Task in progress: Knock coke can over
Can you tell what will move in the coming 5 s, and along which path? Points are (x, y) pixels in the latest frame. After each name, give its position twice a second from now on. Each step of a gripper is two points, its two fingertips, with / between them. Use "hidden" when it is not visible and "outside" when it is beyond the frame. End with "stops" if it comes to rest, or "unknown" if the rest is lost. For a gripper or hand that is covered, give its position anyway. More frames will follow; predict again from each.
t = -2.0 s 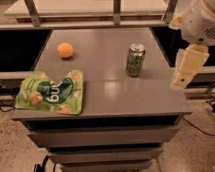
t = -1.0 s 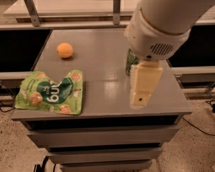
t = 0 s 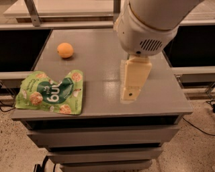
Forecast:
green rice chip bag: (50, 93) (50, 93) (50, 93) (50, 93) (50, 93) (50, 93) (50, 93) (50, 94) (49, 94) (49, 94) (57, 91)
robot gripper: (127, 101)/(115, 27) (123, 90)/(112, 27) (113, 87)/(101, 38) (101, 92)/(89, 48) (97, 95)/(84, 51) (87, 105)/(74, 60) (77, 113)/(63, 68) (69, 114)/(57, 77) (66, 113)/(57, 80) (64, 112)/(56, 83) (68, 102)/(64, 82)

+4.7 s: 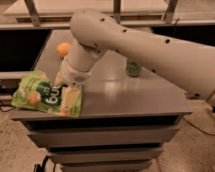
green rice chip bag: (48, 94) (61, 89) (70, 81) (73, 73) (68, 67) (64, 59) (59, 50) (62, 35) (72, 26) (71, 22) (73, 23)
robot gripper: (63, 111)/(56, 84) (70, 98)/(68, 81) (72, 84)/(71, 74) (70, 73)/(70, 67) (65, 67)/(64, 61) (60, 57)/(60, 51) (56, 47)/(55, 41) (58, 31)/(57, 26) (67, 21)/(68, 16) (66, 17)/(67, 13) (68, 18)/(69, 14)

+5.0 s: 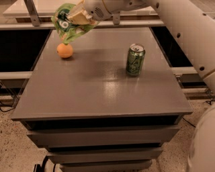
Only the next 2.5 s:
green rice chip bag: (73, 23) (79, 26) (84, 28) (87, 29) (89, 32) (90, 47)
robot gripper: (68, 18)/(69, 14) (75, 22)/(76, 18) (80, 25)/(81, 20) (82, 26)/(83, 22) (83, 29)/(84, 25) (82, 38)/(87, 27)

